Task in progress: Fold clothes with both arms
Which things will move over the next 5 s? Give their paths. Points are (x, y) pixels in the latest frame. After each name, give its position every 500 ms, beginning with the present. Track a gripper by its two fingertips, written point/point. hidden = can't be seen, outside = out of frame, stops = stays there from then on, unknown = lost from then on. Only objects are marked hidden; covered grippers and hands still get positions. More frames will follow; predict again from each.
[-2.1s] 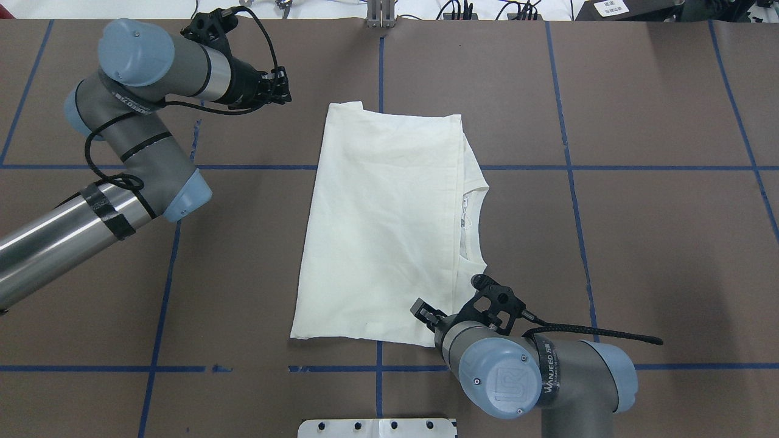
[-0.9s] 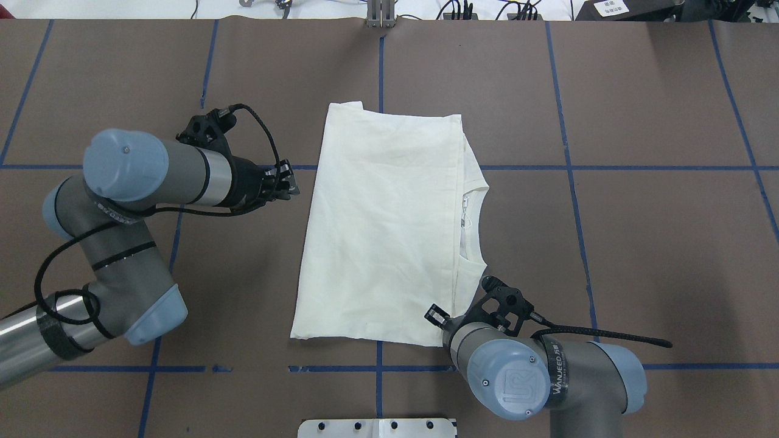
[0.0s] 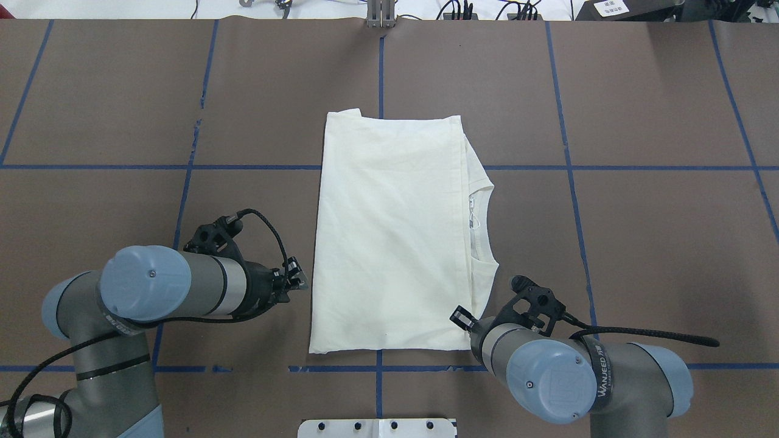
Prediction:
white t-shirt: (399, 236) (401, 237) (402, 237) (402, 237) (403, 253) (405, 283) (405, 258) (404, 232) (402, 228) stops
robot's left gripper: (290, 304)/(307, 292) (300, 356)/(321, 341) (310, 357)/(330, 344) (323, 347)/(324, 346) (335, 362)/(337, 361) (339, 384)/(341, 382) (329, 242)/(330, 241) (315, 188)/(316, 187) (308, 171)/(315, 167) (293, 168)/(305, 163) (321, 209)/(321, 209)
robot's right gripper: (472, 326)/(473, 327) (474, 327)/(475, 328) (474, 326)/(475, 327) (473, 326)/(475, 327) (477, 339)/(479, 340) (501, 338)/(502, 340) (468, 232)/(469, 233) (468, 201)/(469, 202) (463, 194)/(464, 195) stops

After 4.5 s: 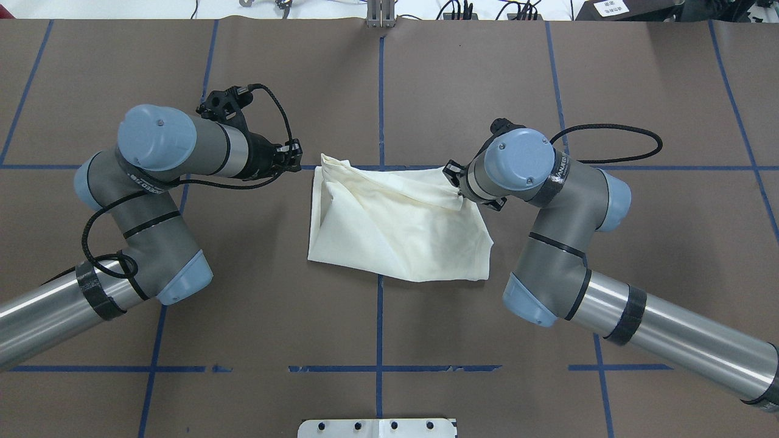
white t-shirt: (399, 224) (400, 224) (401, 224) (404, 229) (406, 235) stops
robot's left gripper: (296, 170)/(304, 166) (323, 213)/(323, 213) (334, 233)/(334, 233) (331, 279)/(332, 279) (341, 309)/(342, 309) (338, 320)/(338, 320) (333, 279)/(334, 279) (354, 265)/(354, 265) (354, 280)/(355, 280) (346, 295)/(346, 295) (326, 303)/(326, 303)
robot's right gripper: (463, 192)/(464, 193) (463, 191)/(464, 192) (463, 191)/(464, 192) (462, 191)/(463, 192) (461, 191)/(462, 192) (462, 171)/(469, 175) (478, 131)/(512, 150) (481, 128)/(521, 148) stops

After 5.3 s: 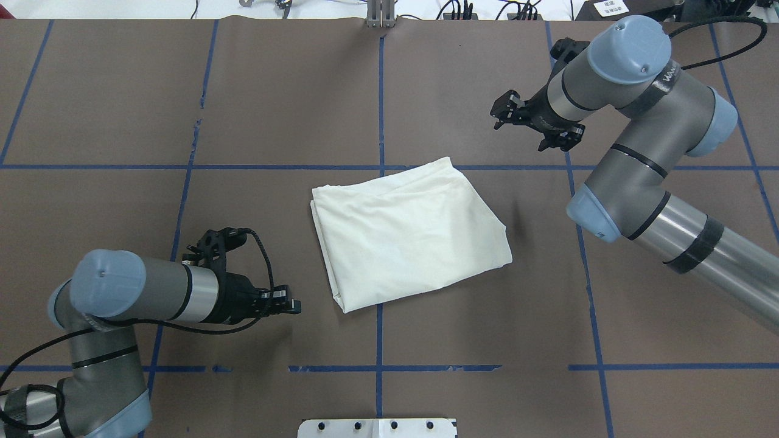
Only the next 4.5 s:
robot's left gripper: (299, 305)/(299, 305) (192, 249)/(193, 249) (17, 156)/(17, 156) outside outside outside outside outside stops
robot's right gripper: (501, 127)/(542, 146) (610, 114)/(655, 122) (760, 111)/outside outside outside outside outside outside outside outside

